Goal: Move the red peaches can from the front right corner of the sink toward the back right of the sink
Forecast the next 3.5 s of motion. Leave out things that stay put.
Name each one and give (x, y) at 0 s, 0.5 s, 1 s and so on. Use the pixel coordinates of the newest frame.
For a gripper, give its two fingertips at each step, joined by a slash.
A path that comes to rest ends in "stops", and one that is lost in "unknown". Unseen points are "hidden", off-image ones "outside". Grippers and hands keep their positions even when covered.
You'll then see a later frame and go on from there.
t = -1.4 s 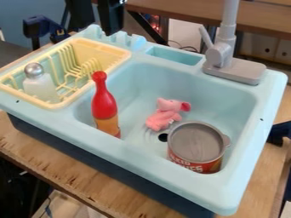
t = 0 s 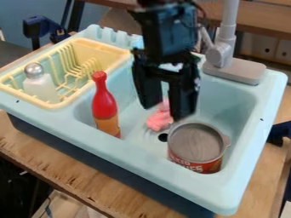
red peaches can: (196, 152) (197, 152) (201, 153) (207, 147) (216, 131) (223, 119) (219, 119) (213, 122)
black robot gripper: (151, 106)/(183, 117) (153, 131)/(187, 144) (159, 152)/(195, 168) (167, 146)/(201, 162) (179, 130)/(213, 146) (190, 115)/(221, 126) (190, 97)/(222, 108) (188, 83)/(222, 93)

